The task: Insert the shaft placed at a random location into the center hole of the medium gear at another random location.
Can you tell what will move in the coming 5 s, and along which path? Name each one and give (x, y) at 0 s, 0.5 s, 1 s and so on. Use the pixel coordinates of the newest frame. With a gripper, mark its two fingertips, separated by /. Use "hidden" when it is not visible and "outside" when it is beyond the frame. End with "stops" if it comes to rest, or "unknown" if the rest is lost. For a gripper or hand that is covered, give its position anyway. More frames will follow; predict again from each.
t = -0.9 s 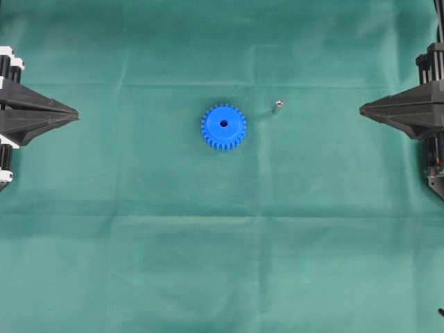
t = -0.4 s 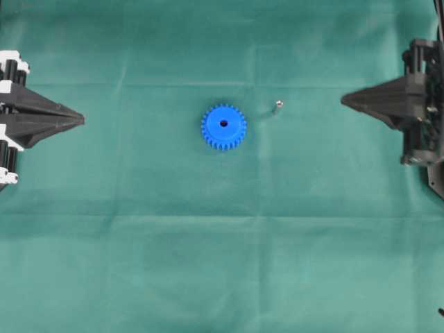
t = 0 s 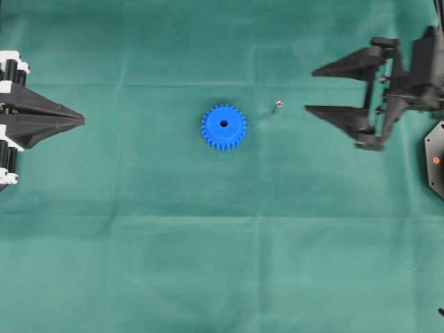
small metal shaft: (277, 107) (277, 107) (277, 107) (277, 105) (277, 101) (280, 90) (276, 92) (245, 103) (224, 111) (222, 114) (223, 119)
right gripper: (312, 74)/(305, 107) (284, 82)/(276, 115) (278, 86)/(269, 117) (275, 98)/(272, 106) (274, 94)/(271, 103) (278, 81)/(275, 90) (273, 83)/(270, 92) (240, 95)/(238, 105) (218, 102)/(217, 113) (217, 106)/(215, 116) (217, 111)/(216, 121)

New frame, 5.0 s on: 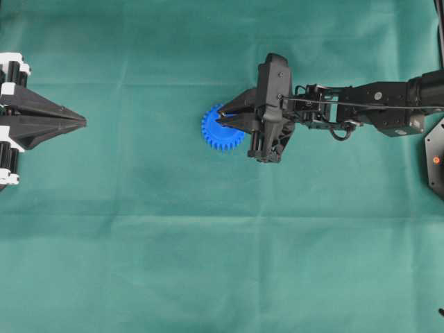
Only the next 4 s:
right gripper: (217, 111)/(216, 121) (218, 116)/(216, 125) (218, 116)/(216, 125) (218, 111)/(215, 126) (217, 105)/(214, 129) (217, 98)/(213, 131) (229, 96)/(224, 132) (262, 96)/(257, 132) (303, 94)/(298, 132)

